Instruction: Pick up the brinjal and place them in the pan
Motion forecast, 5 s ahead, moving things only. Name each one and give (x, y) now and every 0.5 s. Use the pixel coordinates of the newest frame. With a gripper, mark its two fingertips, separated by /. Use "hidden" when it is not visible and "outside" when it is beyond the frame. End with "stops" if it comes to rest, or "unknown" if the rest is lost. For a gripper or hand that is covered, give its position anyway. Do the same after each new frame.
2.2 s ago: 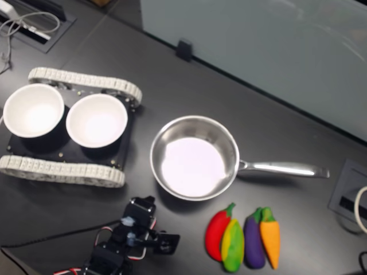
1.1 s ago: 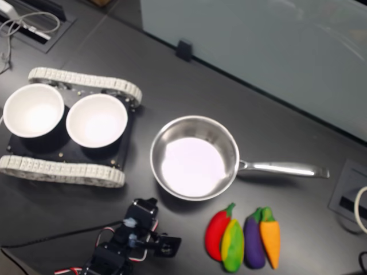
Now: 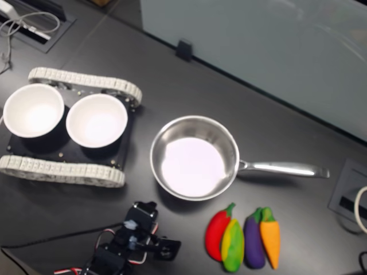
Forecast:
robot's right gripper: (155, 203)/(154, 204) (157, 203)/(157, 204) (160, 208)/(160, 209) (166, 210)/(165, 210) (184, 210)/(183, 210) (198, 207)/(197, 207) (216, 212)/(216, 212) (239, 215)/(238, 216) (268, 202)/(251, 212) (275, 204)/(244, 224) (266, 223)/(235, 244)

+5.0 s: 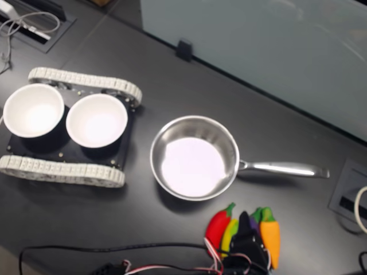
purple toy brinjal: (254, 239) (254, 239) (254, 239) (254, 239) (254, 239) (255, 239) (257, 238) (266, 244) (299, 255) (309, 231) (280, 191)
orange toy carrot: (270, 237) (270, 237) (270, 237) (270, 237) (271, 237) (273, 236) (278, 235) (287, 245) hidden (291, 274) (291, 274)
robot's right gripper: (266, 223)/(235, 244) (269, 239)/(237, 261) (264, 236)/(234, 260) (262, 237)/(234, 261) (261, 238)/(235, 261) (255, 239)/(232, 259) (238, 249)/(231, 256) (238, 249)/(233, 252) (283, 248)/(276, 250) (304, 223)/(298, 225) (297, 183)/(292, 185)

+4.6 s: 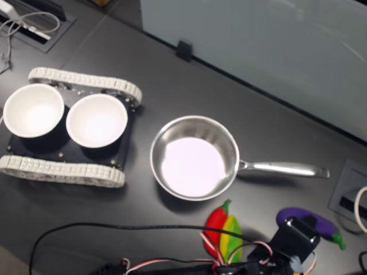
purple toy brinjal: (310, 225) (273, 183) (236, 147) (214, 147) (193, 154) (193, 158) (193, 160) (196, 169) (192, 161) (194, 150) (195, 144)
robot's right gripper: (305, 216)/(299, 218) (290, 173)/(285, 176) (239, 138)/(235, 142) (217, 139)/(214, 143) (196, 148)/(193, 152) (194, 155)/(191, 159) (195, 155)/(192, 159) (196, 165)/(193, 170) (206, 149)/(192, 169) (206, 139)/(190, 165) (195, 158)/(190, 165)

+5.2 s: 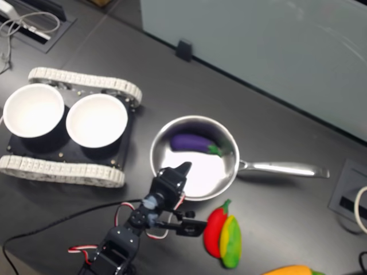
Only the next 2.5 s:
robot's right gripper: (189, 164)/(189, 165) (185, 168)/(184, 169) (174, 176)/(174, 176) (162, 185)/(161, 186) (157, 193)/(157, 194) (156, 200)/(156, 200)

